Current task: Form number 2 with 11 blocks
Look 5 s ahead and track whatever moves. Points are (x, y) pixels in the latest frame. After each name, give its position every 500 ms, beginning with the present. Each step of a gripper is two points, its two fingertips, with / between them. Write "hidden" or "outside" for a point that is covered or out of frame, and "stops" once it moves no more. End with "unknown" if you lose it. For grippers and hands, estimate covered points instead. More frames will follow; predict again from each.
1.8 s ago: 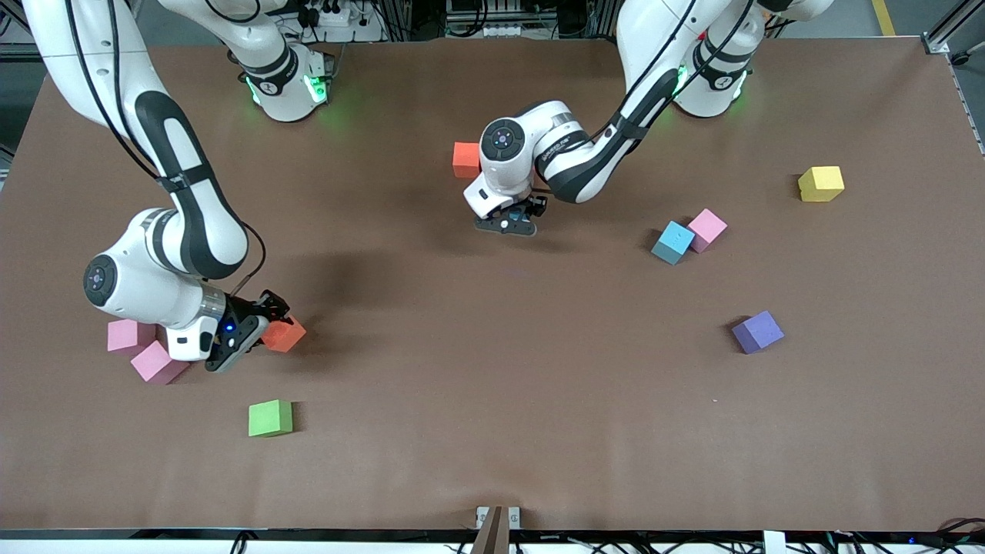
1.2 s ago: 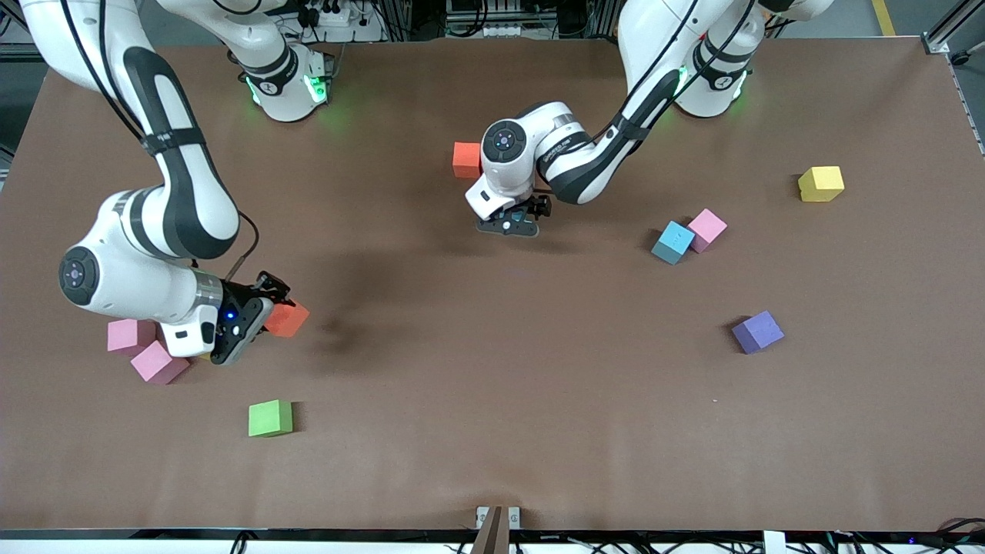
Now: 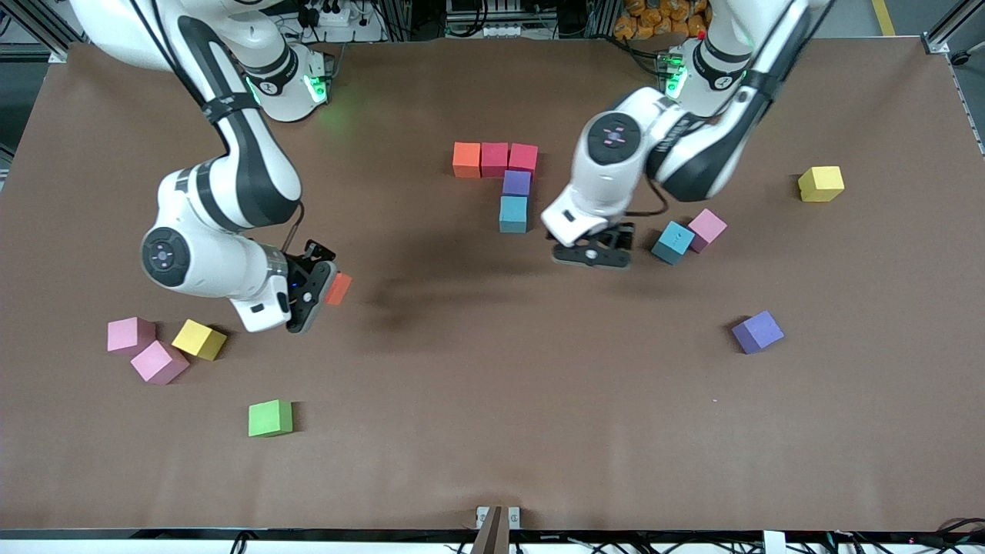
orange block: (332, 288) hidden (451, 245) (476, 225) (482, 218) stops
robot's left gripper: (561, 246)/(606, 250) (626, 240)/(669, 255) (666, 234)/(703, 255) (664, 229)/(699, 250) (658, 224)/(692, 245) (656, 224)/(691, 245) (655, 227)/(689, 247) (660, 230)/(695, 250) (659, 230)/(693, 249) (662, 235)/(685, 248) (662, 240)/(684, 253)
robot's right gripper: (322, 297)/(335, 272) (392, 275)/(400, 250) (444, 251)/(448, 227) (469, 234)/(474, 212) (479, 222)/(484, 201) (482, 225)/(487, 204) (485, 225)/(490, 204) (488, 224)/(492, 203) (487, 227)/(493, 198) (489, 228)/(496, 194) (478, 221)/(487, 184)

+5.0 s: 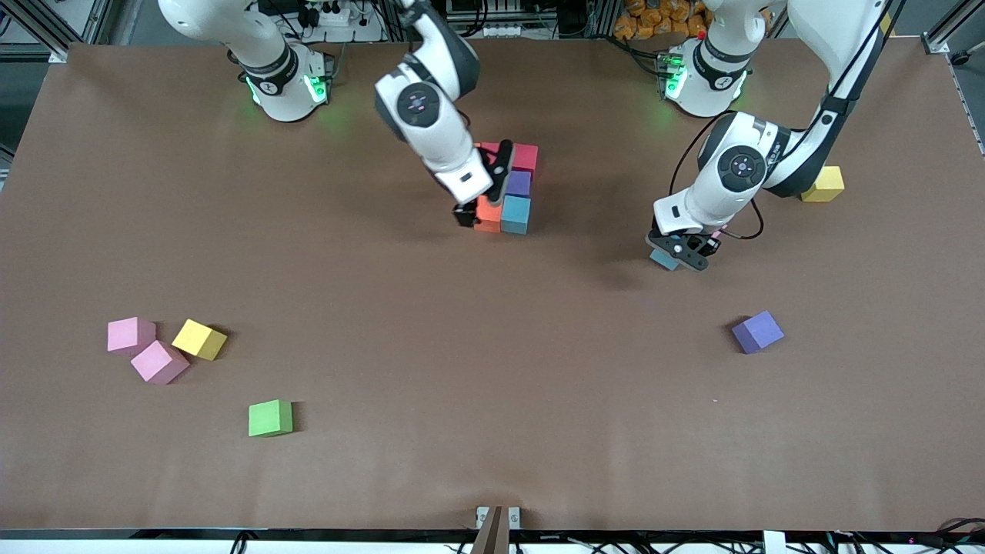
light blue block: (670, 251) (641, 256) (577, 231) (537, 221) (500, 213) (463, 205) (453, 204) stops
yellow block: (199, 340) (199, 340) (199, 340) (199, 340) (199, 340) (199, 340) (199, 340) (199, 340) (206, 341) (235, 337) (276, 328)
robot's left gripper: (662, 240)/(684, 253) (635, 243)/(658, 257) (565, 220)/(591, 226) (488, 187)/(513, 182) (457, 191)/(474, 174) (451, 208)/(458, 186) (445, 211)/(450, 189) (445, 211)/(449, 189) (447, 215)/(449, 193) stops
robot's right gripper: (478, 220)/(488, 184) (358, 285)/(384, 247) (229, 327)/(264, 293) (178, 336)/(206, 299) (182, 363)/(203, 323) (178, 362)/(199, 324) (184, 359)/(205, 321) (189, 356)/(207, 323) (198, 351)/(210, 328) (224, 346)/(238, 325) (266, 337)/(283, 317)

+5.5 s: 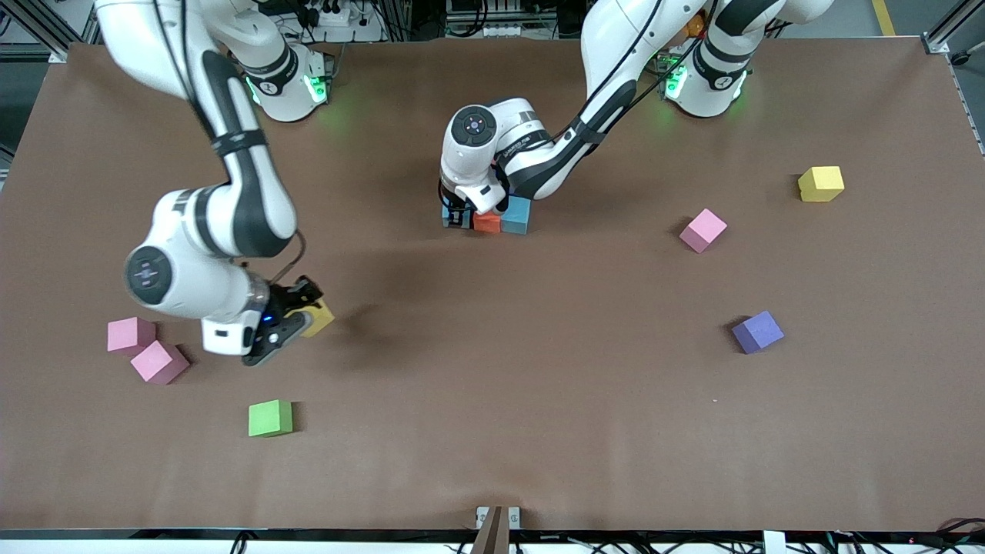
yellow block: (312, 319) (354, 294) (362, 291) (374, 290) (386, 290) (393, 289) (396, 288) (396, 288) (398, 287) (420, 284) (441, 278)
robot's left gripper: (452, 220)/(454, 199) (455, 222)/(457, 201) (456, 222)/(459, 201) (457, 225)/(460, 198) (458, 229)/(461, 193) (459, 226)/(465, 191) (460, 223)/(466, 188) (463, 225)/(471, 190) (498, 242)/(516, 206) (579, 248)/(613, 222) (646, 241)/(691, 233)
robot's right gripper: (296, 323)/(317, 306) (342, 294)/(367, 284) (343, 290)/(370, 286) (359, 290)/(386, 289) (377, 286)/(403, 287) (383, 284)/(408, 287) (385, 283)/(410, 286) (385, 283)/(410, 286) (386, 283)/(411, 286) (407, 278)/(431, 281) (429, 276)/(453, 277)

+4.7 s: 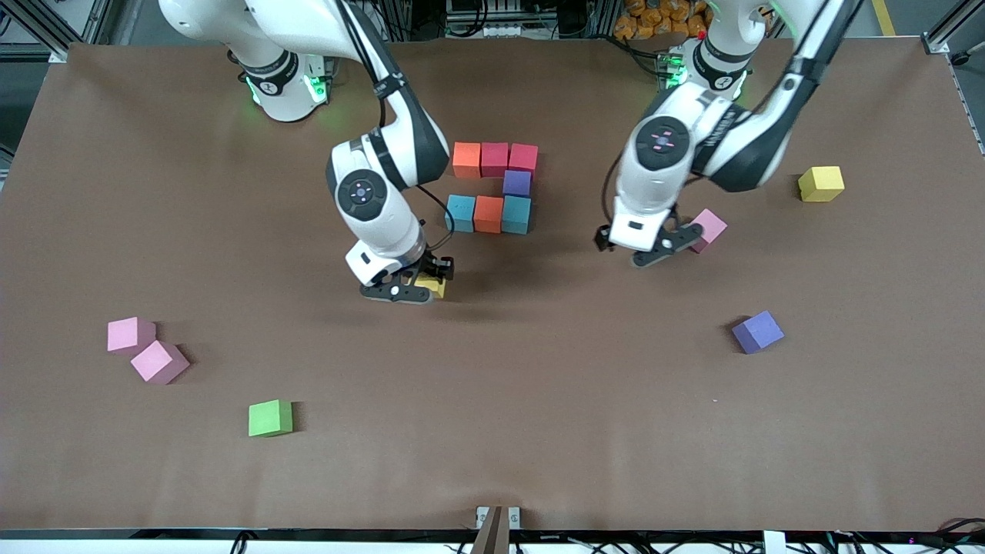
yellow block: (429, 283) (448, 274) (453, 264) (455, 253) (454, 246) (456, 243) stops
robot's left gripper: (609, 248)/(648, 227) (662, 236)/(708, 236) (700, 226)/(742, 241) (695, 216)/(733, 233) (693, 209)/(728, 231) (697, 214)/(729, 240) (687, 216)/(716, 242) (686, 218)/(714, 244) (687, 217)/(714, 243) (697, 219)/(726, 244) (699, 222)/(723, 243)
robot's right gripper: (416, 278)/(440, 280) (436, 272)/(459, 272) (445, 259)/(468, 260) (443, 249)/(466, 250) (444, 243)/(466, 245) (446, 239)/(468, 242) (446, 239)/(469, 242) (446, 239)/(468, 241) (446, 237)/(468, 240) (440, 234)/(472, 238) (437, 235)/(474, 240)

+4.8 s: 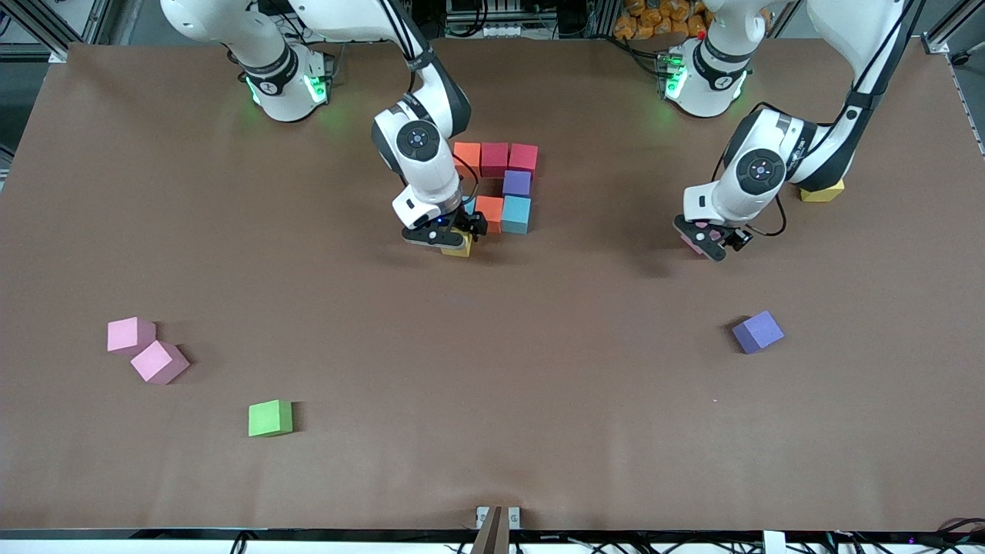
pink block: (703, 234) (704, 240) (682, 252) (630, 263) (572, 262) (531, 264) (495, 267) (474, 270) (463, 272) stops
robot's left gripper: (698, 220)/(725, 243) (700, 224)/(722, 243) (682, 242)/(702, 256) (620, 247)/(644, 257) (565, 244)/(590, 251) (520, 247)/(545, 253) (485, 248)/(510, 254) (463, 252)/(488, 256) (452, 262)/(476, 266) stops
robot's right gripper: (438, 233)/(475, 238) (426, 239)/(464, 245) (352, 284)/(394, 281) (276, 325)/(319, 316) (240, 379)/(285, 371) (227, 422)/(271, 416) (245, 433)/(288, 431) (244, 434)/(287, 433) (236, 429)/(278, 430) (253, 419)/(291, 422) (260, 419)/(289, 421)

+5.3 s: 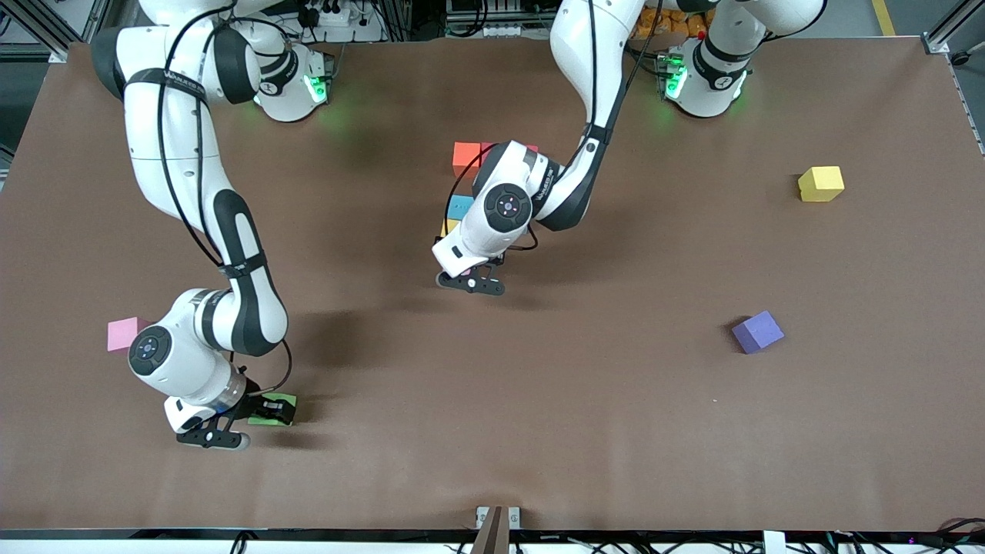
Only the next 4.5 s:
green block: (272, 409) (283, 389) (292, 366) (297, 343) (300, 338) (300, 337) (301, 337) (318, 330) (380, 311) hidden
robot's left gripper: (448, 259)/(471, 263) (448, 258)/(471, 262) (448, 256)/(470, 260) (448, 256)/(471, 260) (448, 256)/(471, 260) (443, 255)/(478, 265) (442, 254)/(480, 264) (457, 249)/(499, 258) (529, 259)/(577, 264) (626, 268)/(679, 273)
robot's right gripper: (263, 420)/(287, 422) (272, 406)/(297, 407) (286, 371)/(311, 372) (291, 347)/(317, 348) (294, 345)/(319, 346) (294, 344)/(319, 345) (295, 343)/(320, 344) (305, 341)/(331, 341) (367, 323)/(394, 313) (440, 298)/(457, 275)

